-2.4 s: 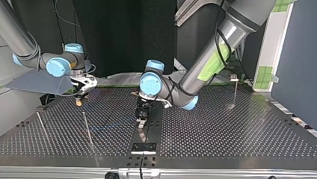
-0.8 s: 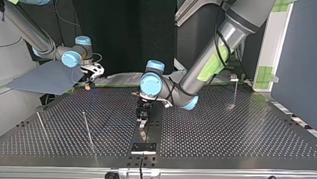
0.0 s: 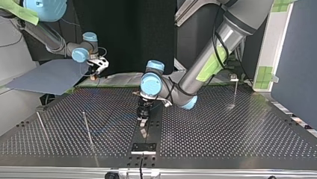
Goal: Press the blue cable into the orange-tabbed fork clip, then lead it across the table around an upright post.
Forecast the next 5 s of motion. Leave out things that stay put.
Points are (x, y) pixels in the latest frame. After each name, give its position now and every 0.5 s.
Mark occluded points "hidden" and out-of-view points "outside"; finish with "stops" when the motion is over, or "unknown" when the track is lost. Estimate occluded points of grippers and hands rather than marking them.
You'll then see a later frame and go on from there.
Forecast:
robot's left gripper: (141, 123) (142, 123) (142, 123) (142, 123) (142, 123) (142, 123) (141, 123) (141, 122) (140, 122) (138, 119) (132, 118)
robot's right gripper: (95, 76) (98, 69) (96, 65) (93, 65) (90, 69) (90, 67) (91, 66) stops

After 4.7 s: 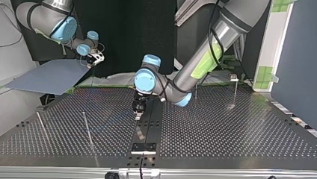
robot's left gripper: (137, 116) (128, 118) (117, 109) (88, 112) (89, 114) (95, 107) (101, 99) (95, 99) (94, 99) (96, 100) (103, 104)

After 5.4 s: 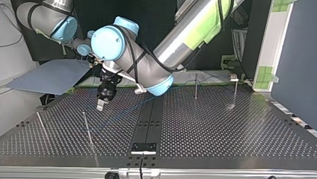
robot's left gripper: (103, 106) (104, 106) (105, 107) (107, 107) (107, 106) (101, 93) (107, 94) (111, 87) (121, 82) (134, 74) (147, 59)

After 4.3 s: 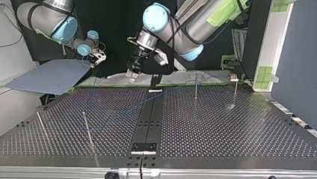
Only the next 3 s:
robot's left gripper: (130, 79) (142, 65) (155, 53) (166, 52) (174, 46) stops

